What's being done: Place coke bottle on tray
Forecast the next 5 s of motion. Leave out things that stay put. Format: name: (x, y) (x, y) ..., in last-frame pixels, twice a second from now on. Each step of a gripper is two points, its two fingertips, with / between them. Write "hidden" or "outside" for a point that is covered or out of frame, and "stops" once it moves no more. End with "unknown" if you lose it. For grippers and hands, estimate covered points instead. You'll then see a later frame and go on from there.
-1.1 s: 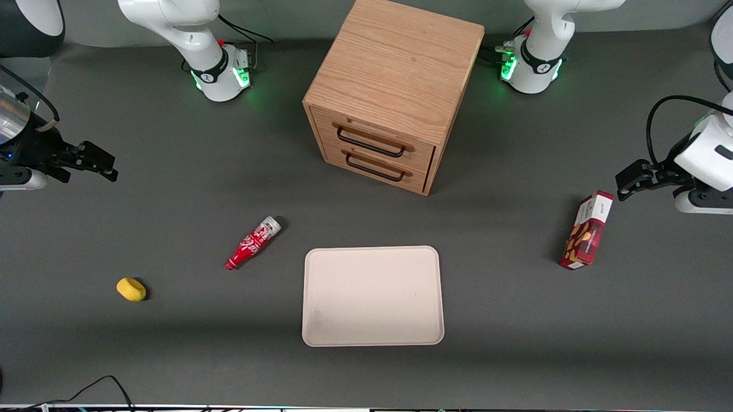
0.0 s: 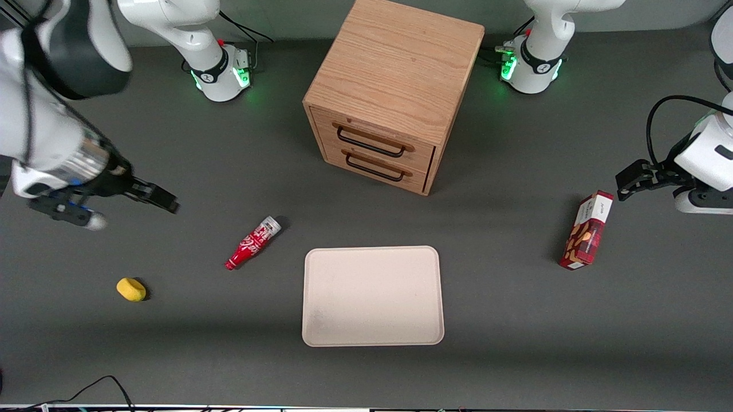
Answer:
red coke bottle: (254, 241) (254, 241) (254, 241) (254, 241) (255, 243) (256, 245) (255, 246) (252, 247) (258, 256) (290, 277) (313, 288)
gripper: (145, 198)/(178, 210) (207, 220)/(233, 242) (227, 231)/(249, 253) (239, 236)/(258, 257) (252, 235)/(270, 256) (256, 237)/(269, 252) (257, 239)/(268, 251) (248, 239)/(259, 251) (250, 250)/(266, 261) (293, 270)/(313, 274) (304, 286)/(323, 285)

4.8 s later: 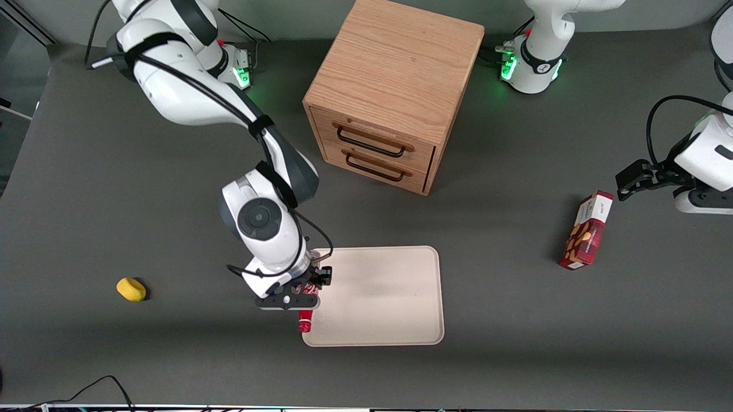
gripper: (300, 286)/(320, 286) (308, 281)/(326, 281) (308, 287)/(325, 287) (311, 288)/(329, 287) (310, 290)/(328, 289) (307, 292)/(337, 290) (308, 292)/(338, 291) (303, 288)/(336, 286) (254, 274)/(290, 280) (202, 236)/(237, 245) (132, 204)/(171, 209)

